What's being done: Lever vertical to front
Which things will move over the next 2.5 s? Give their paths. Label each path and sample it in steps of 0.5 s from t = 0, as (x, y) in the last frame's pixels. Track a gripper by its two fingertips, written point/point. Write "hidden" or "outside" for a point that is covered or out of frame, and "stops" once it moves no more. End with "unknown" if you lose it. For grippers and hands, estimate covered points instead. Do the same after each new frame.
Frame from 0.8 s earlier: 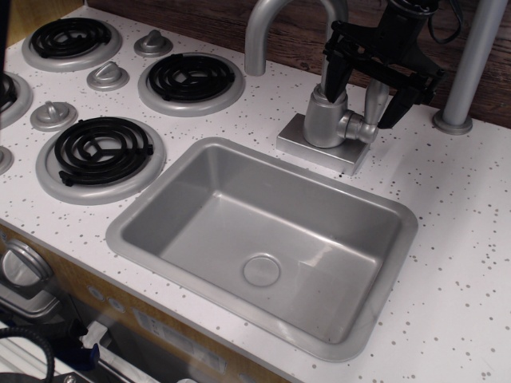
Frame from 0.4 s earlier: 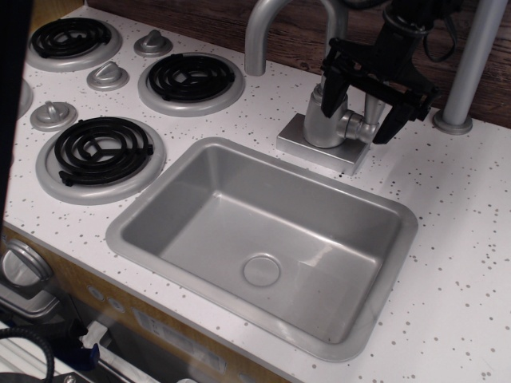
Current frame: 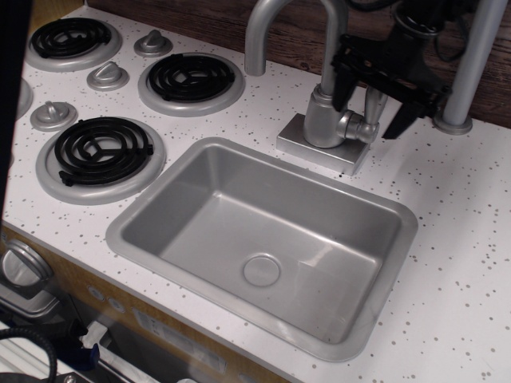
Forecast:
silver faucet lever: (374, 109) (374, 109) (374, 108) (374, 108) (370, 116) (365, 124)
black robot gripper: (339, 110)/(388, 137) (343, 92)/(395, 120) (358, 86)/(391, 104) (367, 86)/(389, 98) (359, 103)/(381, 114) (350, 119)/(374, 130)

